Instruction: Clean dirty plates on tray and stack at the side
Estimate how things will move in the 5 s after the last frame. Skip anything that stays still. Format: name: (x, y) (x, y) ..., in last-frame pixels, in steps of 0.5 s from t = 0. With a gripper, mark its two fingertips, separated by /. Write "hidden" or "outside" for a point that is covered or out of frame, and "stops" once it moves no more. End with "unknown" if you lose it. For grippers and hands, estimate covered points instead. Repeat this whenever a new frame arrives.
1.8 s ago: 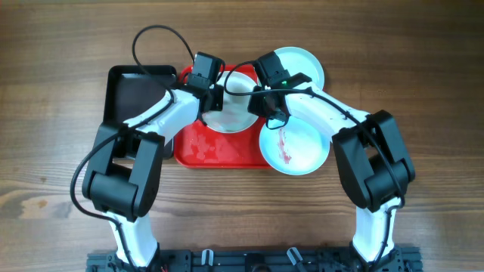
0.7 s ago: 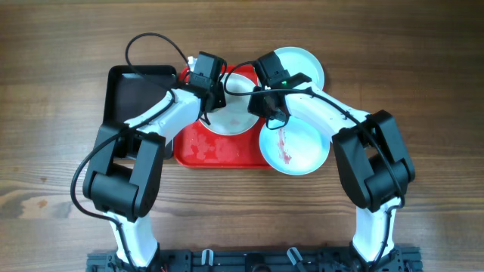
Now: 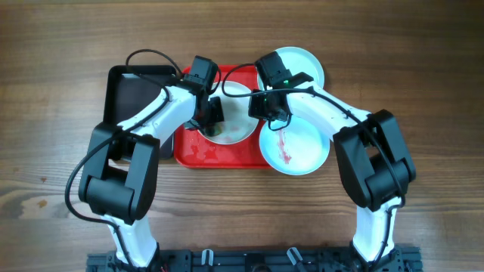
white plate: (228, 113) (227, 113) (224, 115) (226, 113) (244, 98) (241, 86) (242, 77) (241, 96) (287, 99) (364, 90) (371, 110)
green-yellow sponge: (213, 127) (219, 128) (202, 118) (186, 109) (179, 108) stops
robot's left gripper: (214, 123)/(214, 123) (221, 121)/(221, 121) (212, 110)/(212, 110) (185, 100)/(185, 100) (177, 98)/(177, 98) stops
robot's right gripper: (257, 113)/(257, 113) (255, 114)/(256, 114) (253, 115)/(253, 116) (260, 116)/(260, 116) (278, 95)/(278, 95) (268, 91)/(269, 91) (271, 85)/(271, 85) (256, 96)/(256, 96) (307, 97)/(307, 97) (405, 104)/(406, 104) (401, 128)/(401, 128)

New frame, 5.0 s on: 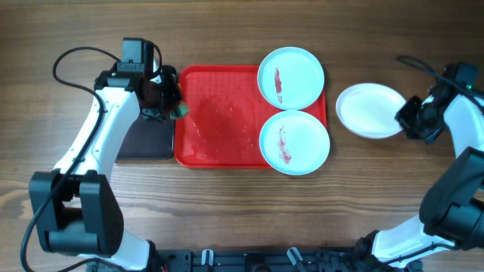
light blue plate: (294, 142) (294, 142) (294, 142) (294, 144) (289, 144) (268, 139) (247, 134) (230, 130) (227, 128) (224, 127) (222, 126)
green-yellow sponge: (179, 110) (179, 110) (179, 110) (181, 111) (183, 112) (184, 112) (185, 111) (188, 112) (196, 115) (204, 118) (208, 128)
robot's left gripper: (177, 101)/(177, 101) (177, 101)/(177, 101) (177, 102)/(177, 102) (177, 102)/(177, 102) (182, 103)/(182, 103) (184, 102)/(184, 102) (184, 102)/(184, 102) (184, 102)/(184, 102) (188, 102)/(188, 102) (198, 106)/(198, 106) (209, 121)/(209, 121)
robot's right gripper: (401, 128)/(401, 128) (383, 117)/(392, 124) (333, 129)/(347, 134) (319, 144)/(331, 147) (327, 149)/(327, 149) (317, 143)/(317, 143) (268, 136)/(269, 136) (255, 130)/(267, 135) (255, 124)/(263, 126) (255, 128)/(255, 128) (254, 129)/(255, 129)

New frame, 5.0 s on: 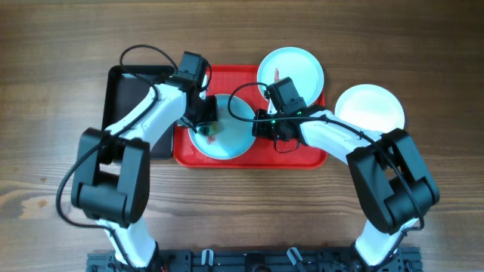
light blue plate: (222, 126) (223, 129) (222, 128) (221, 130) (222, 132) (221, 130) (221, 128) (226, 121) (229, 115) (224, 125) (223, 127)
green-yellow sponge: (208, 128) (217, 138) (219, 124) (209, 129) (214, 142) (220, 142) (221, 136) hidden (228, 113) (233, 136) (225, 125)
robot's left gripper: (209, 121)/(209, 121) (223, 133)/(224, 133) (225, 112)/(225, 112) (199, 128)/(200, 128) (223, 139)/(223, 139) (223, 138)/(223, 138) (208, 136)/(208, 136) (203, 116)/(203, 116) (222, 106)/(222, 106) (235, 134)/(235, 134) (230, 113)/(231, 113)

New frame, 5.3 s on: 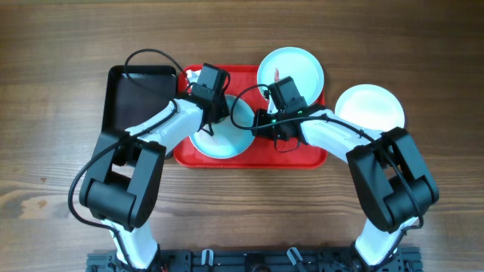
green-yellow sponge: (219, 115) (219, 118) (219, 120) (214, 131) (230, 144) (224, 122) (236, 143) (225, 126) (207, 117) (199, 120) (193, 122)
robot's left gripper: (211, 109)/(211, 109) (208, 129)/(208, 129) (240, 130)/(240, 130) (198, 133)/(199, 133) (238, 141)/(238, 141) (211, 117)/(211, 117) (233, 143)/(233, 143) (231, 118)/(231, 118) (196, 113)/(196, 113) (193, 112)/(193, 112) (182, 112)/(182, 111)

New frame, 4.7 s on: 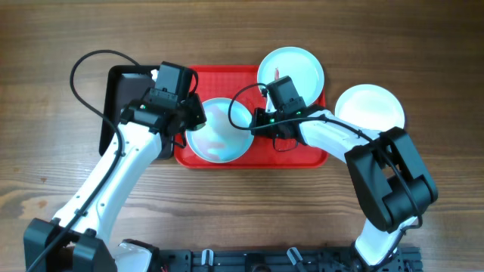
light blue plate: (220, 130) (233, 128) (257, 122) (277, 110) (272, 87) (267, 101) (262, 114) (283, 113) (320, 102) (358, 91) (362, 100)
green-yellow sponge: (197, 123) (189, 121) stops
robot's left gripper: (190, 112)/(190, 112) (178, 111)/(179, 111) (180, 113)/(180, 113) (181, 112)/(181, 112) stops
robot's right gripper: (252, 127)/(252, 127) (265, 132)/(265, 132) (312, 124)/(312, 124) (307, 109)/(307, 109) (306, 88)/(306, 88) (308, 89)/(308, 89) (295, 110)/(295, 110) (301, 111)/(301, 111) (332, 98)/(333, 98) (393, 113)/(393, 113) (402, 129)/(405, 132)

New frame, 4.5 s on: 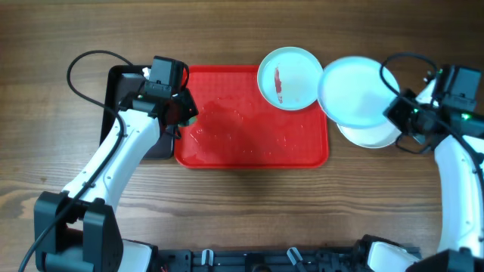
light blue plate: (358, 91) (362, 100) (366, 109) (370, 116) stops
pale mint plate: (290, 79) (290, 79) (290, 79) (290, 79) (277, 93) (263, 108) (255, 117) (249, 108) (244, 104) (241, 105) (240, 106)
robot's right gripper: (393, 113)/(393, 113) (402, 129)/(405, 132) (375, 84)/(385, 92) (315, 85)/(325, 91) (312, 99)/(315, 101) (294, 114)/(294, 114) (273, 94)/(289, 92) (273, 99)/(282, 98) (275, 111)/(275, 111) (261, 108)/(271, 111) (270, 106)/(271, 106)

